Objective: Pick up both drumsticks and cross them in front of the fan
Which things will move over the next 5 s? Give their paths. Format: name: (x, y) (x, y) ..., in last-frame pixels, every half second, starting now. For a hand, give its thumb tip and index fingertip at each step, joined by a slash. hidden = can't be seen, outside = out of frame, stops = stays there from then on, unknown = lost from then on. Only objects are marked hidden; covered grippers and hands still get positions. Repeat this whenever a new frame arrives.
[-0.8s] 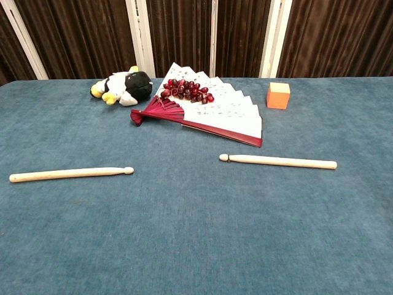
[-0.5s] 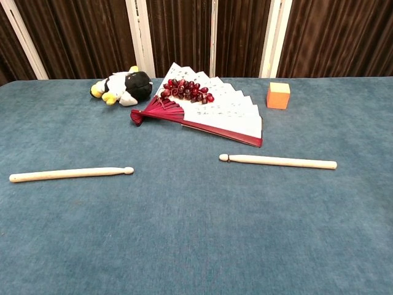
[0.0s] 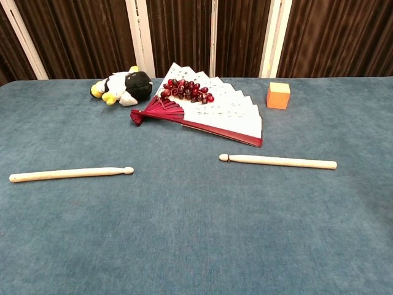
wooden drumstick with black neck ring: (278, 162) (278, 162) (278, 162) (278, 162) (279, 161) (286, 145) (299, 125) (304, 121) stops
plain wooden drumstick: (71, 174) (71, 174) (71, 174) (71, 174) (71, 174) (71, 174) (71, 174) (71, 174) (71, 174) (67, 176) (69, 166)
left robot hand: outside outside outside outside outside outside outside (29, 156)/(46, 135) (50, 180)/(63, 165) (55, 185)/(64, 172) (64, 176)/(67, 164)
right robot hand: outside (346, 162)/(330, 138) (320, 172)/(310, 154) (310, 171)/(304, 158) (304, 170)/(304, 160) (311, 156)/(313, 146) (328, 138)/(330, 128) (332, 135)/(334, 124) stops

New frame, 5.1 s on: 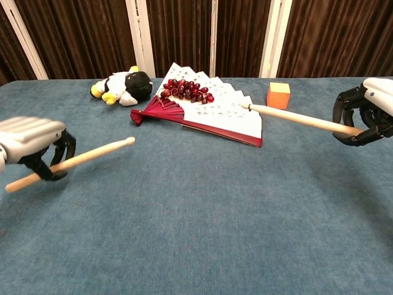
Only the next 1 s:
wooden drumstick with black neck ring: (306, 120) (281, 91) (261, 51)
plain wooden drumstick: (70, 163) (131, 101) (185, 60)
left robot hand: (66, 173)/(68, 161) (121, 116)/(123, 101) (171, 82)/(170, 66)
right robot hand: (333, 134)/(336, 124) (310, 107)/(314, 95) (288, 70)/(293, 56)

